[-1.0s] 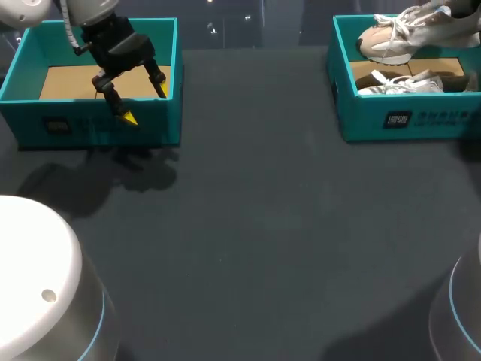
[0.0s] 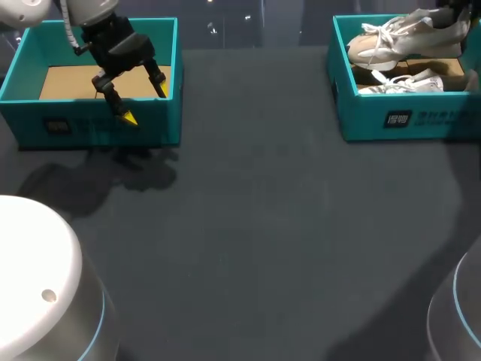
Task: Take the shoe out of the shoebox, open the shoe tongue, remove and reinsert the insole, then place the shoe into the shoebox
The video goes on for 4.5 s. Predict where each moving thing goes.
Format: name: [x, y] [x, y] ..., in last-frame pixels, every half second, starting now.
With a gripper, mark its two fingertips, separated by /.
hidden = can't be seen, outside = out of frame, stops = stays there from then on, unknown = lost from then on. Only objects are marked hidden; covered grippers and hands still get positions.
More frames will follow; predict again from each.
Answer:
white sneaker: [410, 38] [407, 47] [405, 54] [405, 58] stops
robot's left gripper: [161, 100]/[135, 124] [161, 100]/[135, 124] [161, 100]/[135, 124] [161, 100]/[135, 124] [161, 100]/[135, 124] [161, 100]/[135, 124] [161, 100]/[135, 124] [138, 79]/[127, 106] [113, 75]/[121, 103] [75, 70]/[102, 91]
robot's right gripper: [463, 30]/[470, 28] [459, 38]/[465, 37] [455, 47]/[461, 46] [452, 55]/[458, 54] [450, 59]/[457, 57] [443, 55]/[463, 52] [438, 41]/[472, 35] [437, 39]/[473, 31] [442, 41]/[479, 32] [445, 47]/outside

